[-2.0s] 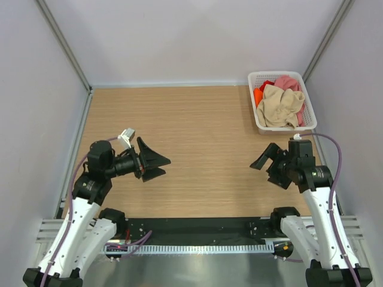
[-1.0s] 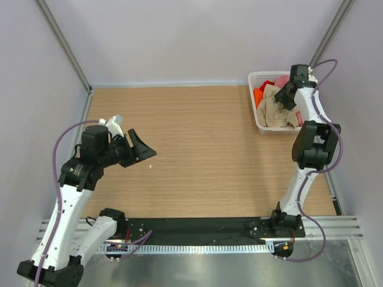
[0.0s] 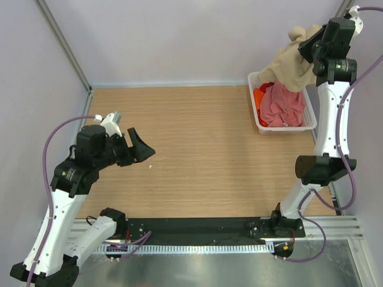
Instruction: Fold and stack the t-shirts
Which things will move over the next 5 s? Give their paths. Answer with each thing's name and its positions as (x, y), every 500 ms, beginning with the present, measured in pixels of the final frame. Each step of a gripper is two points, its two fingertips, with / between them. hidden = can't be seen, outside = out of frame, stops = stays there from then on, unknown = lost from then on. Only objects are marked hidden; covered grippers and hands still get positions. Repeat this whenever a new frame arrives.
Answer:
beige t-shirt: (293, 61) (226, 126) (172, 179) (172, 179) (172, 179) (191, 179) (197, 182) (199, 182) (204, 174) (206, 178) (192, 155)
robot's left gripper: (139, 153)/(154, 150) (143, 157)/(157, 153) (150, 168)/(166, 161) (139, 179)/(148, 172) (145, 181)/(147, 179) (147, 165)/(161, 158) (155, 205)/(170, 202) (170, 210)/(176, 209) (168, 176)/(168, 176) (146, 138)/(146, 138) (132, 120)/(132, 120)
robot's right gripper: (299, 45)/(301, 46) (223, 128)/(239, 134) (221, 166)/(234, 172) (207, 164)/(218, 167) (207, 178)/(209, 179) (228, 179)/(228, 179) (234, 188)/(234, 188) (233, 185)/(233, 185) (240, 168)/(240, 168) (247, 136)/(247, 136) (221, 111)/(221, 111)

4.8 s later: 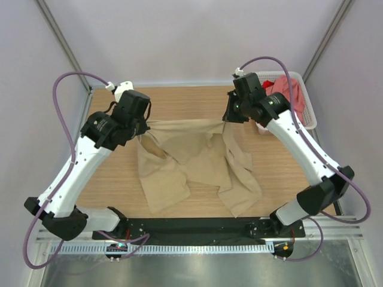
beige t-shirt: (194, 160) (187, 144) (187, 143) (189, 145) (189, 145) (189, 145) (189, 145) (186, 145) (184, 146) (179, 144) (177, 122)
robot's left gripper: (140, 124)/(140, 124) (123, 112)/(126, 111) (115, 135)/(132, 128) (128, 176)/(136, 170) (130, 171)/(136, 165) (133, 169)/(136, 165) (133, 167)/(133, 167) (130, 164)/(130, 164) (129, 166)/(129, 166) (113, 133)/(113, 133) (103, 79)/(103, 79)
robot's right gripper: (225, 118)/(225, 118) (207, 86)/(211, 87) (217, 124)/(228, 125) (227, 168)/(231, 167) (227, 169)/(231, 169) (226, 169)/(229, 169) (225, 182)/(230, 182) (224, 189)/(231, 188) (230, 187)/(230, 187) (232, 147)/(232, 147) (234, 101)/(234, 101)

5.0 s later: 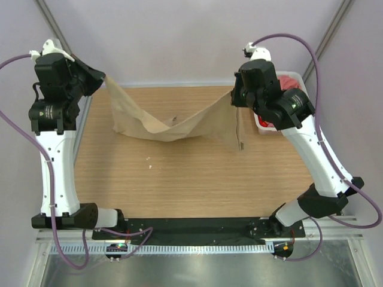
beige t-shirt: (177, 120) (165, 112) (143, 125) (150, 117) (139, 103) (129, 143) (171, 166) (182, 137) (183, 137) (183, 140) (183, 144)
robot's left gripper: (103, 72)/(103, 72) (57, 37)/(57, 37) (29, 26)/(29, 26) (63, 15)/(63, 15) (24, 34)/(24, 34) outside (129, 79)/(129, 79) (138, 69)/(138, 69) (140, 91)/(140, 91) (127, 99)/(127, 99) (128, 116)/(128, 116)
robot's right gripper: (233, 93)/(233, 93) (251, 75)/(251, 75) (266, 78)/(266, 78) (239, 72)/(239, 72) (256, 83)/(256, 83) (264, 93)/(264, 93) (238, 118)/(238, 118) (238, 100)/(238, 100) (243, 103)/(243, 103) (248, 109)/(248, 109) (249, 110)/(249, 110)

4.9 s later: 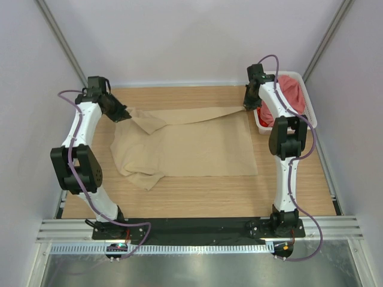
robot's left gripper: (130, 116)/(130, 116) (121, 121)/(121, 121) (122, 129)/(122, 129) (116, 142)/(123, 133) (119, 119)/(122, 114) (124, 115)/(125, 113) (122, 125)/(124, 124) (117, 123)/(121, 118) (128, 121)/(135, 117) (144, 145)/(150, 144) (146, 145)/(150, 144)
robot's right gripper: (249, 110)/(249, 110) (249, 113)/(249, 113) (248, 124)/(248, 124) (239, 125)/(248, 126) (210, 126)/(219, 126) (220, 121)/(221, 121) (235, 119)/(237, 119) (232, 113)/(236, 113) (206, 111)/(217, 112) (207, 131)/(217, 132) (206, 130)/(217, 131)

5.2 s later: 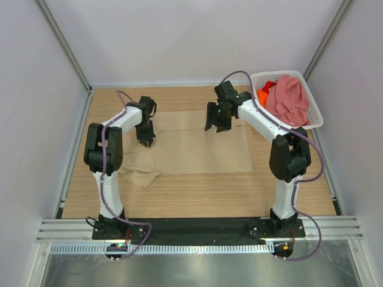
robot's left gripper: (147, 146)/(149, 146) (142, 134)/(142, 134) (131, 127)/(136, 125) (143, 131)/(143, 131) (149, 135)/(149, 135) (142, 133)/(144, 132) (143, 134)/(145, 134) (144, 134)/(144, 134) (145, 138)/(145, 138) (151, 142)/(151, 142) (139, 140)/(145, 137)
robot's right gripper: (206, 130)/(216, 131) (206, 130)/(216, 131) (206, 132)/(217, 134) (207, 136)/(218, 137) (208, 139)/(219, 140) stops

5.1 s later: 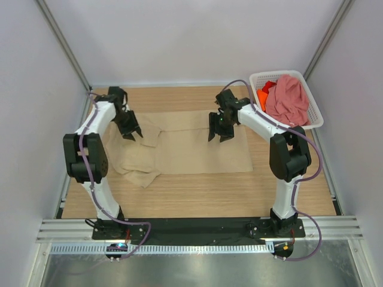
robot's left gripper: (136, 140)/(142, 136) (120, 142)/(127, 136) (122, 139)/(128, 134) (127, 143)/(130, 139) (128, 141)/(128, 140) (124, 148)/(130, 141) (125, 148)/(130, 142) (125, 147)/(130, 142) (126, 147)/(130, 141) (123, 146)/(128, 140) (124, 152)/(128, 146)
robot's right gripper: (209, 140)/(220, 141) (208, 141)/(219, 141) (208, 142)/(218, 143) (207, 142)/(218, 143) (205, 142)/(216, 143) (161, 141)/(169, 143) (155, 144)/(159, 146) (154, 144)/(158, 146) stops

